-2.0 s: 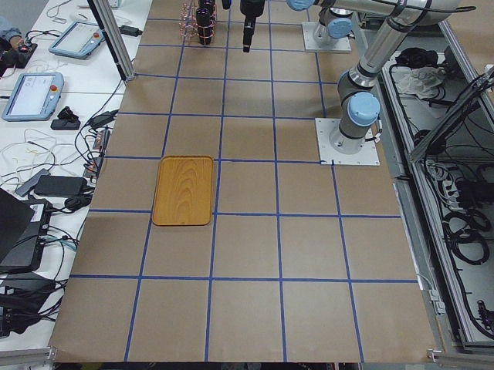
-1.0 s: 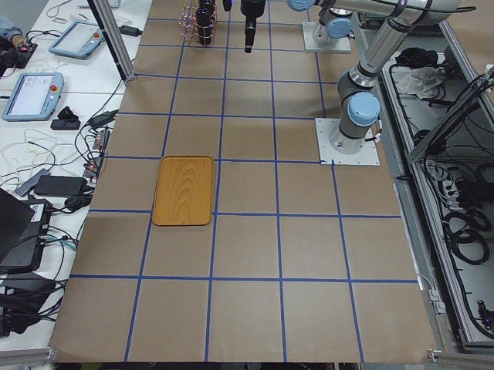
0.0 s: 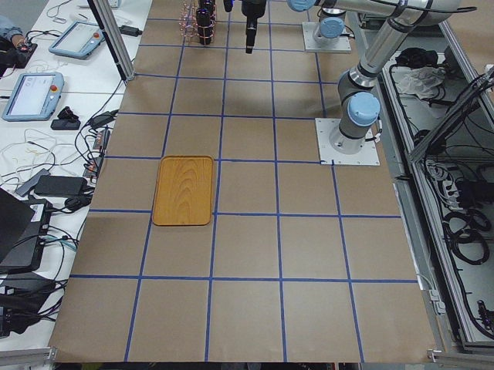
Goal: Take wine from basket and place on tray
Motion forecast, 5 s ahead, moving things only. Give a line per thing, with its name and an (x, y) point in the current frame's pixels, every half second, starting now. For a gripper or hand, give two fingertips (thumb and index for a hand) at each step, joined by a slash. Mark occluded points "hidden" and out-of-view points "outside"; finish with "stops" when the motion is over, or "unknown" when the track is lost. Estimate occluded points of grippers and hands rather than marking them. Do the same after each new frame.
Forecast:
dark wine bottle: (204, 17) (204, 17) (204, 17) (204, 17) (204, 17) (204, 17) (204, 17) (204, 16) (206, 11) (207, 7) (210, 3)

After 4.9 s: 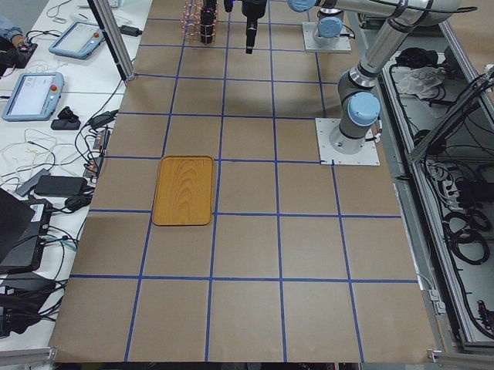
dark wine bottle: (208, 3) (218, 1) (225, 7) (227, 29) (229, 51) (232, 59) (235, 62) stops
robot's left gripper: (249, 54)/(250, 39) (249, 54)/(250, 38) (249, 54)/(250, 39) (248, 54)/(250, 38) (247, 55)/(248, 40) (246, 58)/(248, 43) (247, 59)/(249, 43) (248, 62)/(250, 46) (246, 65)/(247, 49) (246, 67)/(247, 52) (243, 63)/(241, 47)
robot's right gripper: outside outside outside (225, 2)/outside (231, 28)/(233, 24) (238, 43)/(240, 39) (241, 47)/(243, 43) (241, 49)/(243, 44) (236, 47)/(242, 36) (229, 25)/(233, 15) outside

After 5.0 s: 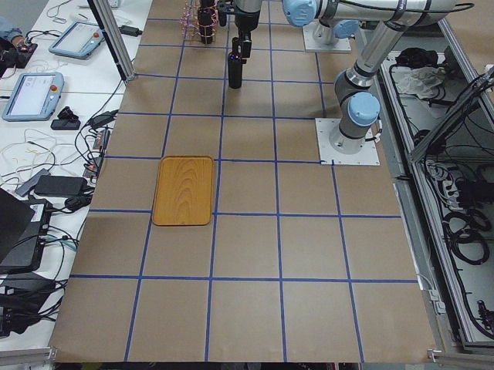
dark wine bottle: (235, 66) (235, 66) (235, 66) (235, 66) (235, 66) (235, 66) (235, 66) (235, 66) (231, 72) (227, 77) (222, 87)
human hand: outside outside outside outside outside outside (63, 1)/(70, 6) (75, 2)/(89, 8) outside outside outside
robot's left gripper: (243, 62)/(241, 45) (240, 49)/(236, 31) (238, 41)/(233, 25) (231, 42)/(227, 28) (234, 50)/(231, 36) (238, 54)/(235, 42) (236, 53)/(235, 45) (234, 50)/(233, 45) (233, 47)/(232, 42) (227, 47)/(226, 42) (218, 67)/(219, 61)

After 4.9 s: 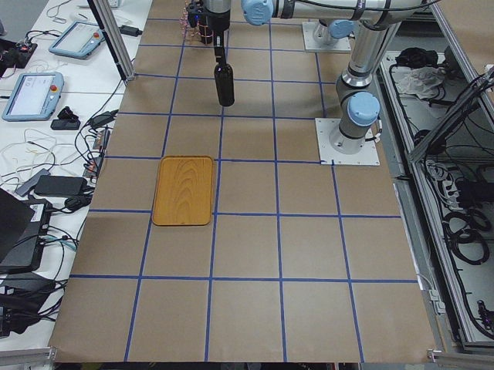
dark wine bottle: (224, 82) (214, 108) (204, 128) (194, 134) (188, 140) (188, 145) (185, 150) (185, 153) (187, 155) (189, 156) (191, 158)
robot's left gripper: (220, 61)/(220, 56) (211, 95)/(212, 89) (200, 110)/(202, 103) (190, 120)/(192, 114) (184, 121)/(186, 114) (184, 127)/(186, 119) (180, 134)/(183, 127) (180, 139)/(182, 132) (182, 141)/(185, 133) (185, 143)/(187, 135) (185, 144)/(187, 137)

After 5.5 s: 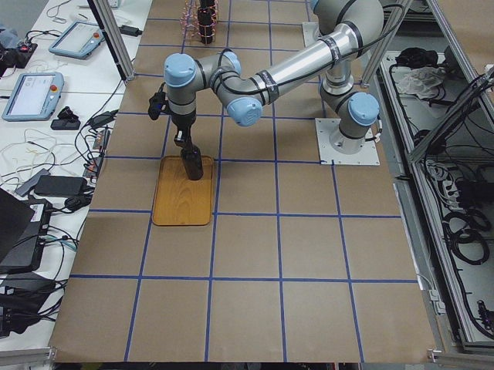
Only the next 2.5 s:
robot's left gripper: (184, 147)/(188, 134) (182, 132)/(189, 111) (189, 84)/(193, 65) (209, 62)/(208, 44) (223, 58)/(222, 42) (228, 61)/(228, 45)

